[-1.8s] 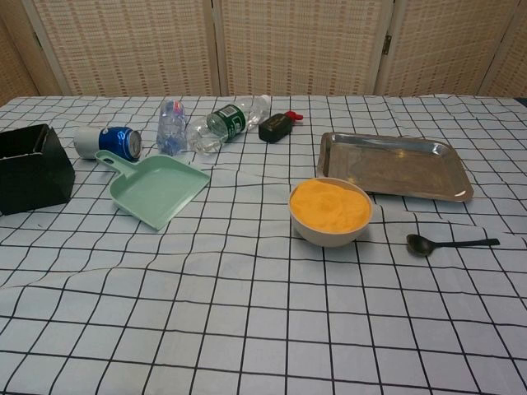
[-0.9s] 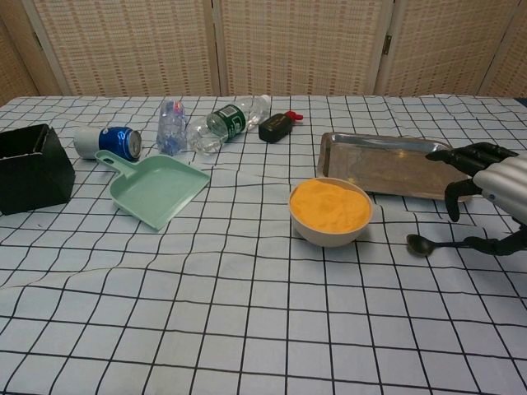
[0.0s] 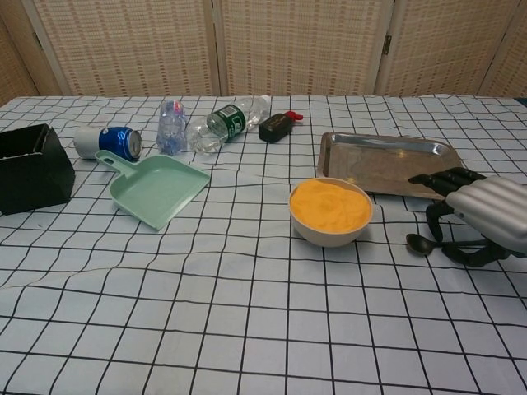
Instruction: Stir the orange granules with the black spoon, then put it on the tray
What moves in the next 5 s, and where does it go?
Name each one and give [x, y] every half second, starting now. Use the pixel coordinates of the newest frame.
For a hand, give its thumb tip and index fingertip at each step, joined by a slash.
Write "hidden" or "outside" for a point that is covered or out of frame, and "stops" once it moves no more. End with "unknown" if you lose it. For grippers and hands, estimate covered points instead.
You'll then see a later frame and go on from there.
black spoon: [448, 244] [449, 244] [434, 210] [375, 190] [355, 194] [350, 199] [350, 199] [350, 199] [350, 201] [352, 203] [353, 205]
five-fingered robot hand: [444, 249]/[439, 239] [445, 248]/[442, 241] [429, 214]/[427, 208] [372, 195]/[369, 187] [368, 184]/[351, 162] [386, 176]/[365, 151] [408, 176]/[394, 162] [413, 185]/[397, 168] [407, 196]/[397, 182] [409, 199]/[402, 189] [413, 202]/[404, 190]

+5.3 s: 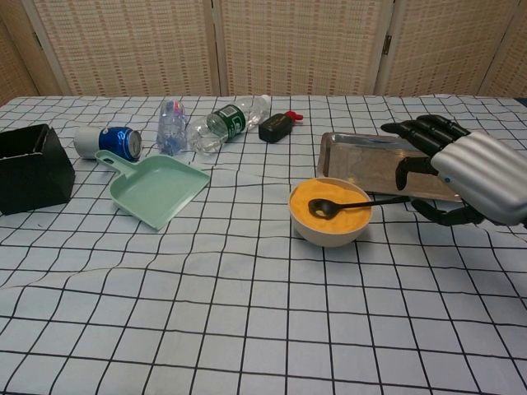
black spoon: [352, 206] [352, 206] [352, 206] [352, 206] [353, 205] [352, 212] [367, 238] [365, 220] [352, 186] [352, 176] [361, 187]
five-fingered robot hand: [413, 202]/[401, 188] [414, 208]/[402, 194] [411, 207]/[399, 193] [410, 208]/[401, 197] [408, 207]/[403, 198] [406, 208]/[403, 203] [405, 205]/[404, 200] [407, 195]/[405, 190] [396, 157]/[395, 152] [395, 139]/[393, 134] [401, 149]/[399, 144]

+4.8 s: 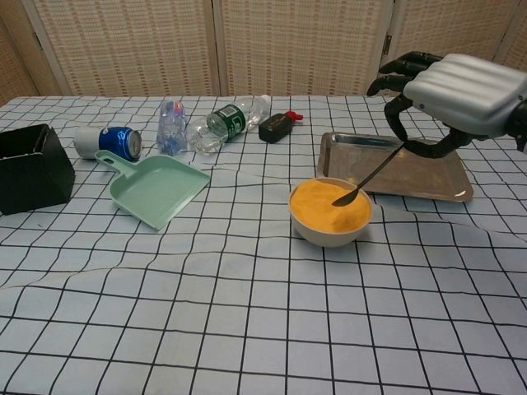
black spoon: [364, 181] [357, 194] [345, 196] [340, 189] [348, 189] [350, 194] [344, 193] [345, 181] [348, 173] [343, 178] [346, 190]
five-fingered robot hand: [406, 144]/[403, 139] [394, 155]/[391, 150] [381, 155]/[377, 151] [375, 147]/[371, 143] [386, 151]/[383, 146] [390, 158]/[387, 153] [383, 157]/[380, 152] [384, 144]/[382, 139] [390, 139]/[387, 134] [387, 151]/[385, 146] [391, 163]/[389, 158]

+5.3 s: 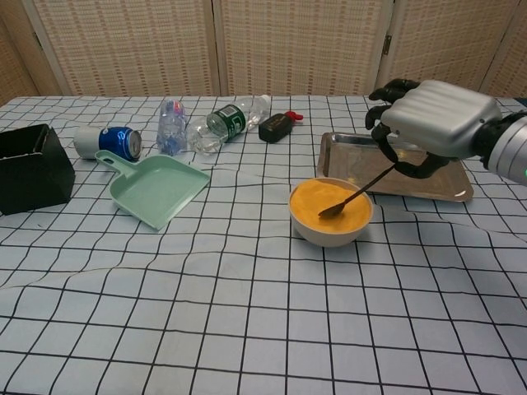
black spoon: [353, 196] [343, 179] [342, 187] [351, 197] [352, 193] [360, 200] [358, 205] [350, 196] [346, 186] [353, 184] [363, 184]
five-fingered robot hand: [397, 165]/[394, 161] [386, 149]/[384, 144] [387, 164]/[386, 159] [398, 174]/[396, 170] [398, 165]/[396, 160] [405, 170]/[403, 165] [400, 172]/[397, 167] [390, 162]/[387, 157] [389, 154]/[387, 149] [399, 156]/[397, 152] [412, 165]/[410, 160]

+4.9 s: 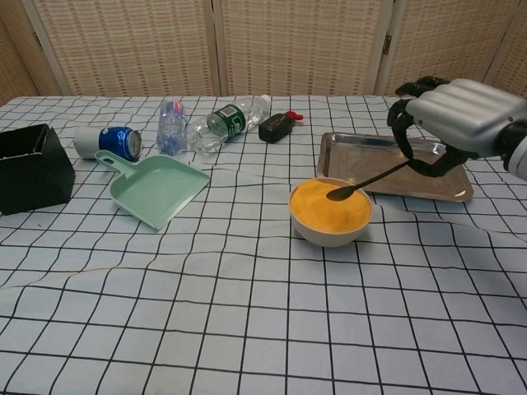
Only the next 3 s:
black spoon: [362, 184] [365, 177] [375, 151] [394, 138] [385, 155] [387, 173] [386, 175]
five-fingered robot hand: [411, 162]/[409, 157] [415, 169]/[413, 164] [423, 146]/[423, 140] [438, 134]/[438, 129] [427, 155]/[427, 150] [429, 146]/[412, 116] outside

